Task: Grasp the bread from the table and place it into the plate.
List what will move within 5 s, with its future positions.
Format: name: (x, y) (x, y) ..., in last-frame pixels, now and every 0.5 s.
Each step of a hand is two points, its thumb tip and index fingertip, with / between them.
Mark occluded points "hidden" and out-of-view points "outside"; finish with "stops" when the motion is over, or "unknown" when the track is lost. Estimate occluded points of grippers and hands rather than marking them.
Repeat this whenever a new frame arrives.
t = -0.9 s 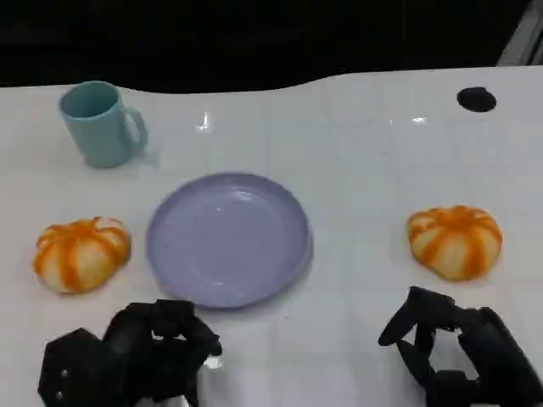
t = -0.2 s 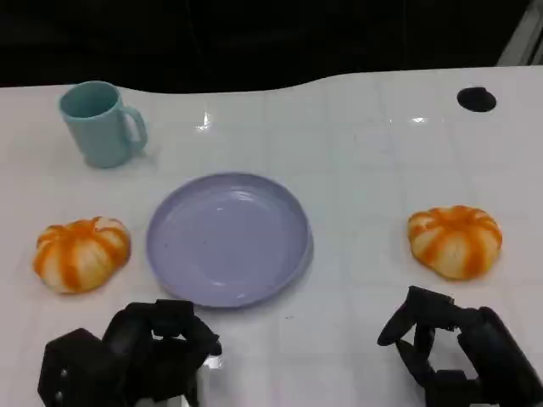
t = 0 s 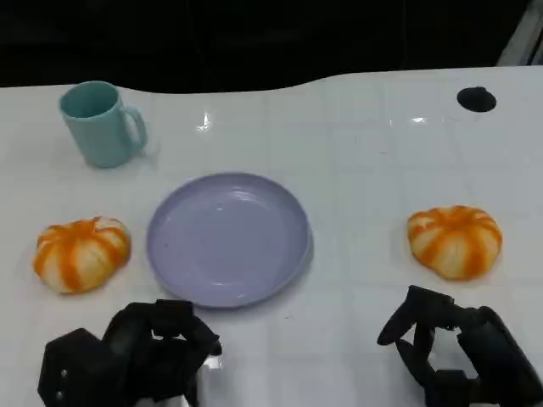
orange striped bread roll: (455, 242) (455, 242) (455, 242) (455, 242) (455, 242) (455, 242) (455, 241) (452, 234) (425, 225) (397, 215) (363, 209)
left robot hand: (212, 341)/(219, 353) (212, 341)/(219, 353) (214, 341)/(221, 353) (215, 342)/(222, 354) (216, 343)/(223, 354) (216, 343)/(223, 354) (216, 346)/(223, 358) (217, 347)/(224, 359) (218, 348)/(225, 360) stops
right robot hand: (397, 341)/(378, 343) (393, 334)/(373, 326) (405, 329)/(380, 263) (432, 313)/(408, 223) (444, 296)/(422, 203) (448, 287)/(425, 198) (444, 288)/(426, 209) (444, 267)/(428, 220) (419, 261)/(405, 217) (395, 254)/(381, 214) (363, 250)/(349, 212)

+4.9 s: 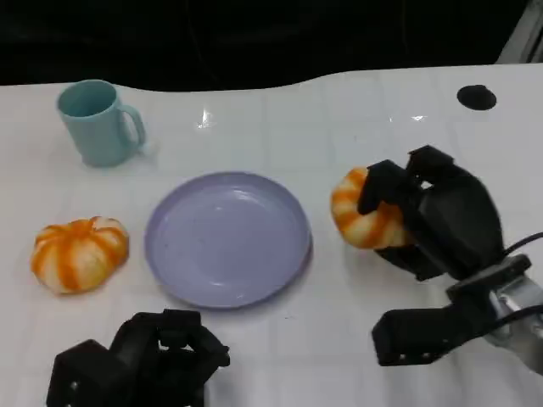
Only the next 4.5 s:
orange striped bread roll: (375, 208) (313, 213) (250, 218) (242, 231) (247, 231) stops
right robot hand: (375, 249)/(361, 211) (317, 254)/(299, 214) (259, 259)/(236, 216) (243, 256)/(211, 196) (230, 260)/(195, 179) (263, 283)/(233, 207) (330, 300)/(303, 263) (397, 317)/(373, 320) (415, 342)/(392, 345) (413, 343)/(391, 345)

